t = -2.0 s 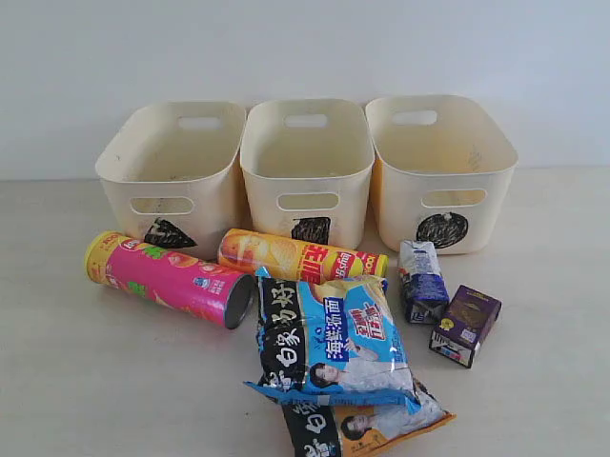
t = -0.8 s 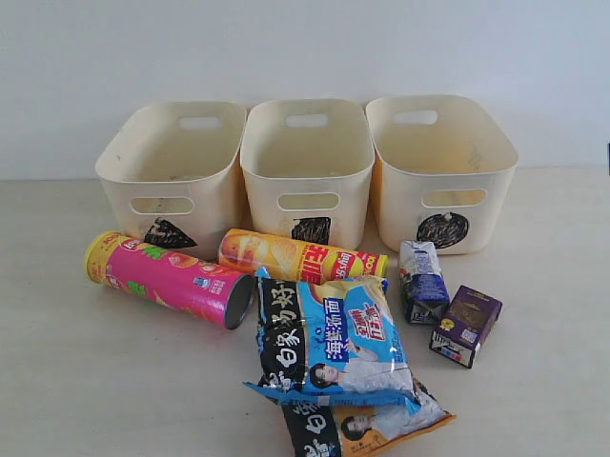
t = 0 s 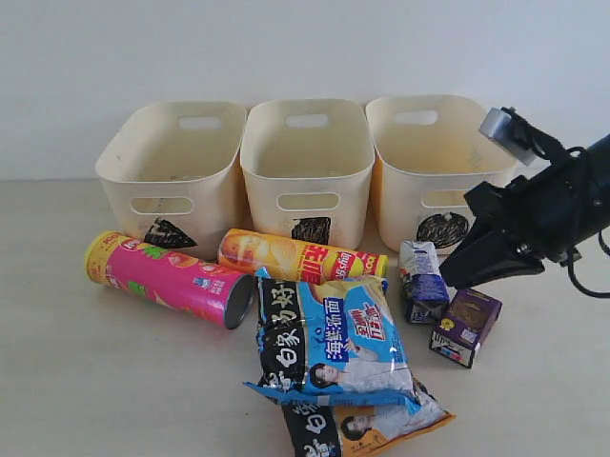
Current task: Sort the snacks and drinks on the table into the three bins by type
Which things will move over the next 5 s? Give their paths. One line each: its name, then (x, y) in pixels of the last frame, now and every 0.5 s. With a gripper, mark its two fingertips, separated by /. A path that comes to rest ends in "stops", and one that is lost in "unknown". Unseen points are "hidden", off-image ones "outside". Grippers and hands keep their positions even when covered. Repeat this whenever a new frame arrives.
blue noodle packet: (332, 340) (332, 340) (332, 340) (335, 338) (349, 316) (345, 274) (342, 304) (331, 339) (265, 385) stops
orange noodle packet: (356, 400) (356, 400) (356, 400) (360, 396) (383, 372) (386, 343) (379, 367) (381, 377) (386, 374) stops
robot's right gripper: (440, 280)/(446, 283) (380, 305)/(429, 323) (318, 324)/(381, 324) (327, 350)/(365, 348) (345, 321)/(366, 317) (342, 273)/(362, 273) (357, 298)/(375, 301) (329, 317)/(363, 323) (354, 283)/(394, 278) (251, 366)/(311, 311) (276, 410)/(309, 329)

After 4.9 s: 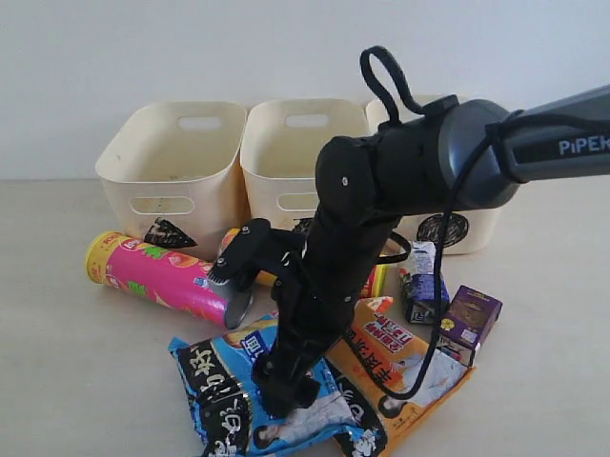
blue noodle packet: (263, 387) (253, 390) (242, 388) (244, 344) (276, 276) (350, 172) (425, 69) (427, 116) (429, 156) (431, 175) (431, 175)
orange noodle packet: (386, 374) (388, 375) (359, 365) (357, 364) stops
robot's right gripper: (268, 413)/(306, 335) (257, 418)/(296, 341) (258, 411)/(275, 381) (250, 372)/(261, 355) (283, 288)/(296, 276) (402, 135)/(415, 132) (431, 83)/(445, 81) (420, 126)/(446, 123) (433, 101)/(487, 92) (463, 134)/(504, 133) (445, 204)/(487, 213)

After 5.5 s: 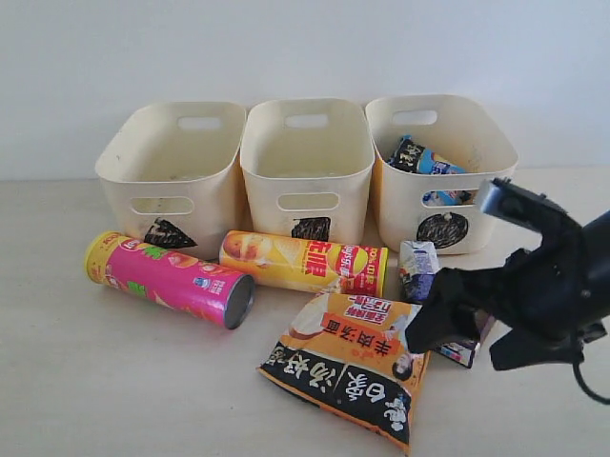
orange noodle packet: (354, 362) (354, 362) (354, 362) (350, 361) (334, 356) (323, 328) (355, 192) (431, 82) (441, 126) (443, 145) (444, 146)
robot's right gripper: (408, 348)/(484, 364) (365, 367)/(443, 384) (357, 376)/(433, 400) (339, 363)/(408, 389) (347, 364)/(377, 377) (338, 326)/(357, 332) (377, 193)/(395, 201) (448, 61)/(465, 70) (449, 107)/(465, 112) (442, 99)/(494, 108) (515, 89)/(515, 89)

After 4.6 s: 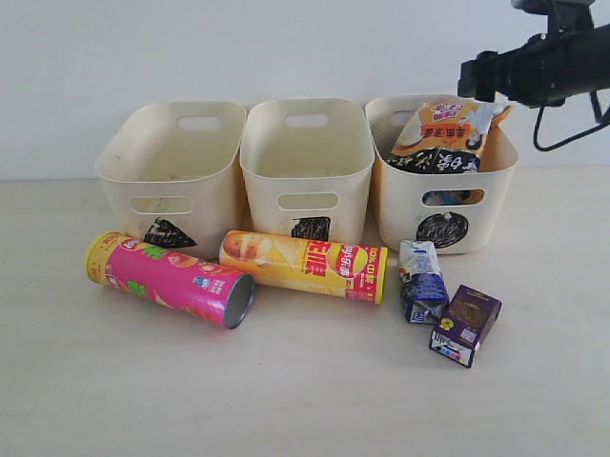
purple drink carton: (465, 326) (465, 326) (465, 326) (465, 326) (465, 326) (465, 326) (480, 327) (499, 324) (468, 236) (369, 99) (326, 113)
robot's right gripper: (457, 89)/(500, 93) (532, 96)/(532, 96) (543, 204)/(543, 204) (480, 285)/(516, 261) (428, 341)/(514, 330) (416, 343)/(502, 335) (446, 336)/(505, 326) (474, 356)/(511, 343) (507, 262)/(542, 240) (334, 113)/(363, 105) (312, 148)/(339, 141)

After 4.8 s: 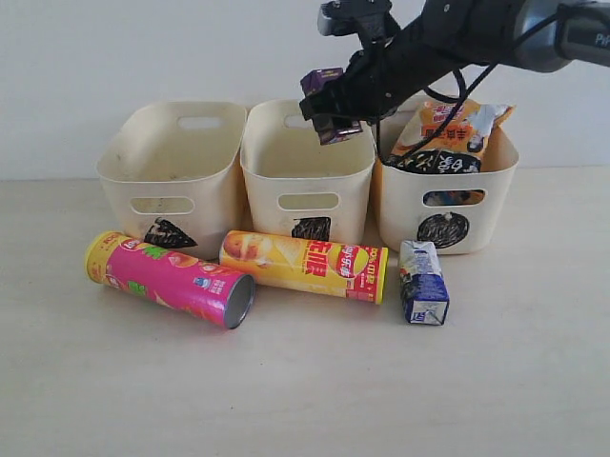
purple drink carton: (331, 106) (319, 125) (311, 154) (304, 185) (299, 204) stops
blue and white milk carton: (422, 282) (422, 282) (422, 282) (422, 282) (422, 282) (422, 282) (422, 282) (422, 282) (429, 283) (441, 206) (370, 117)
robot's right gripper: (314, 127)/(341, 120) (307, 147)/(333, 140) (286, 147)/(312, 139) (281, 149)/(317, 137) (327, 159)/(366, 144) (424, 239)/(472, 220) (410, 270)/(456, 256) (406, 277)/(451, 269) (401, 294)/(440, 288) (431, 230)/(465, 218) (334, 119)/(364, 113)

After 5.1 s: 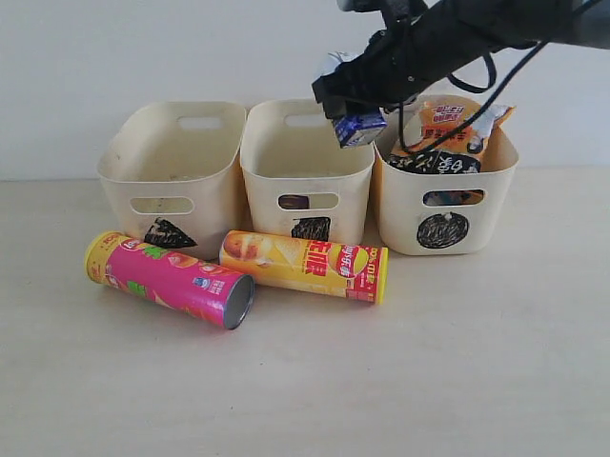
blue and white milk carton: (352, 100) (322, 134) (318, 202) stops
robot's right gripper: (325, 114)/(354, 108) (298, 138)/(325, 133) (305, 136)/(344, 127) (452, 120)/(452, 120) (605, 104)/(605, 104) outside outside outside outside outside outside

